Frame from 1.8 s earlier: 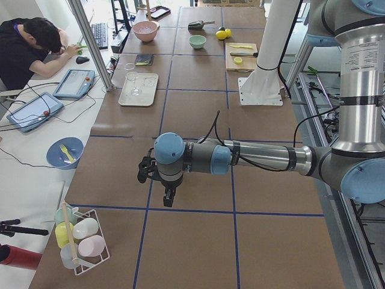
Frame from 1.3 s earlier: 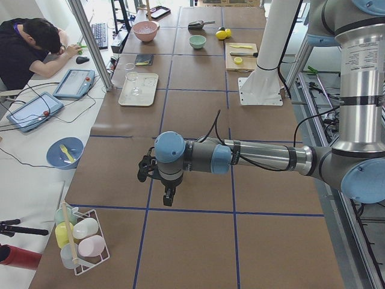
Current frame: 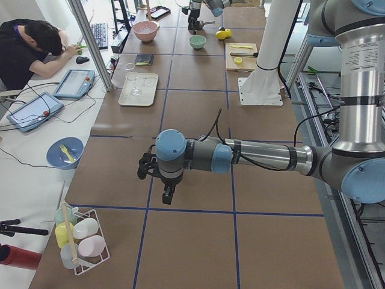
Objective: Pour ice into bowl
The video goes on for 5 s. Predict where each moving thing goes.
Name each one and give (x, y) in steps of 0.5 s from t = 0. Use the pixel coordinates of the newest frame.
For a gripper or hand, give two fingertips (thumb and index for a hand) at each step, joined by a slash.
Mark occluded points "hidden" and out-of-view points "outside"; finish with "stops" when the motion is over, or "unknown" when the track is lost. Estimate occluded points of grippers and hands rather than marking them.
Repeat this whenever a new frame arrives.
green bowl: (197, 42) (195, 43) (194, 45) (192, 60) (190, 79) (188, 98) (188, 102) (188, 104) stops
robot's left gripper: (169, 199)/(175, 178) (170, 200)/(175, 178) (170, 200)/(176, 178) (170, 199)/(176, 178) (170, 198)/(176, 177) (171, 197)/(176, 176) (171, 197)/(177, 176) (169, 193)/(175, 172) (164, 188)/(172, 168) (148, 174)/(161, 157) (142, 158)/(154, 141)
robot's right gripper: (195, 33)/(191, 29) (197, 39)/(194, 35) (193, 39)/(193, 39) (185, 50)/(184, 49) (185, 69)/(185, 69) (186, 91)/(186, 91) (185, 96)/(185, 95) (169, 76)/(169, 69) (168, 41)/(164, 35) (172, 14)/(167, 9) (182, 5)/outside

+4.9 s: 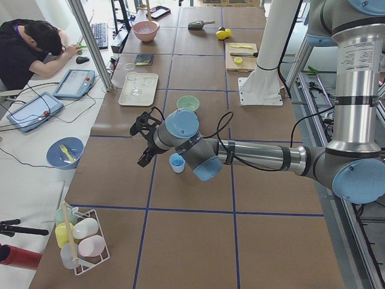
light blue cup: (177, 163) (177, 163) (177, 163) (177, 163) (177, 163) (177, 163) (177, 163) (177, 163) (175, 162) (173, 161) (173, 152)
hand on the left: (65, 48)/(63, 51) (63, 51)/(64, 54) (61, 53)/(65, 56) stops
robot's left gripper: (142, 160)/(154, 143) (150, 152)/(158, 136) (171, 158)/(174, 142) (181, 165)/(181, 150) (184, 167)/(184, 152) (183, 169)/(184, 155) (182, 171)/(183, 157) (176, 171)/(176, 156) (173, 172)/(172, 158) (171, 171)/(171, 158) (169, 163)/(170, 152)

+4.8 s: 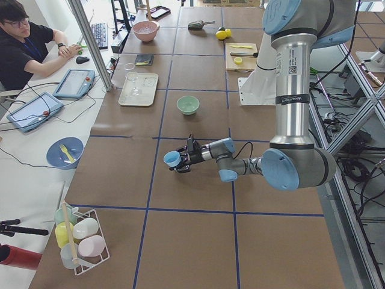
light blue cup: (173, 160) (174, 142) (175, 123) (177, 112) (179, 109) (180, 107) (180, 105) (179, 103) (179, 102) (180, 100) (183, 96)
robot's left gripper: (170, 168)/(170, 158) (169, 148)/(172, 139) (169, 125)/(174, 119) (170, 114)/(176, 112) (173, 113)/(179, 114) (172, 102)/(178, 109) (173, 98)/(177, 107) (174, 97)/(177, 108) (174, 97)/(177, 108) (174, 95)/(177, 105) (176, 92)/(182, 99)
robot's right gripper: (183, 5)/outside (184, 5)/outside (187, 6)/(185, 1) (190, 5)/outside stops

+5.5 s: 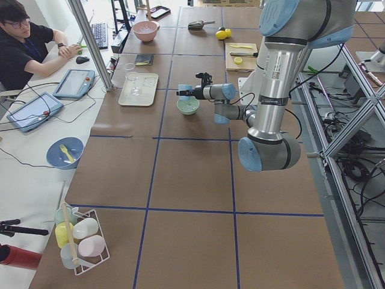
light blue cup: (185, 92) (180, 105) (175, 118) (172, 142) (171, 158) (174, 159) (176, 161) (178, 161) stops
hand on the left: (60, 54)/(65, 58) (60, 54)/(65, 58) (60, 54)/(65, 58) (60, 54)/(65, 58) (60, 54)/(65, 58) (60, 54)/(65, 58) (60, 54)/(65, 58) (49, 58)/(50, 61) (38, 60)/(36, 64) (41, 49)/(42, 53) (43, 38)/(47, 42)
robot's left gripper: (177, 94)/(185, 94) (177, 104)/(183, 96) (172, 127)/(174, 116) (167, 157)/(168, 145) (165, 169)/(165, 157) (168, 172)/(168, 160) (173, 168)/(173, 157) (174, 170)/(175, 158) (176, 168)/(177, 153) (175, 162)/(178, 147) (169, 157)/(174, 143)

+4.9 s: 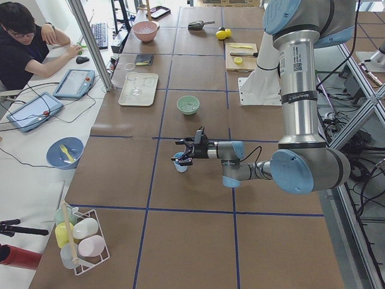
green bowl: (188, 105) (188, 105) (188, 105) (188, 105) (188, 105) (188, 105) (188, 105) (188, 105) (187, 105) (187, 106) (185, 97)
hand on the left: (43, 39)/(48, 44) (40, 32)/(41, 33) (37, 26)/(34, 23) (36, 23)/(32, 19) (35, 22)/(31, 18) (34, 22)/(31, 17) (34, 21)/(30, 17) (35, 21)/(31, 17) (36, 22)/(33, 17) stops
robot's left gripper: (171, 158)/(175, 143) (159, 158)/(167, 145) (141, 166)/(152, 155) (139, 192)/(152, 177) (151, 211)/(160, 190) (167, 215)/(172, 192) (166, 214)/(172, 191) stops
robot's right gripper: (189, 3)/outside (189, 3)/outside (187, 0)/outside (184, 3)/outside (181, 16)/(176, 12) (184, 36)/(180, 34) (188, 57)/(185, 53) (186, 86)/(185, 79) (185, 97)/(185, 91) (186, 98)/(186, 96) (183, 95)/(183, 95)

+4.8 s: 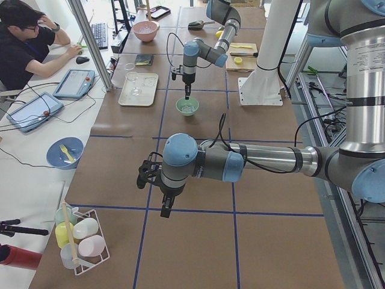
green bowl: (187, 106) (182, 86) (177, 67) (178, 53) (186, 47) (194, 40) stops
hand on the left: (38, 22)/(36, 17) (36, 22)/(33, 19) (33, 22)/(29, 20) (32, 21)/(27, 21) (33, 20)/(28, 19) (33, 18)/(28, 18) outside outside outside outside outside
robot's left gripper: (165, 212)/(171, 189) (167, 210)/(172, 188) (171, 206)/(177, 184) (174, 205)/(180, 184) stops
robot's right gripper: (186, 97)/(186, 97) (178, 85)/(178, 85) (173, 60)/(173, 60) (177, 42)/(177, 41) (189, 34)/(189, 33) (193, 34)/(193, 34) (192, 35)/(191, 34) (187, 25)/(185, 20) (189, 6)/(187, 0) (198, 5)/(196, 0) (200, 6)/(198, 2)

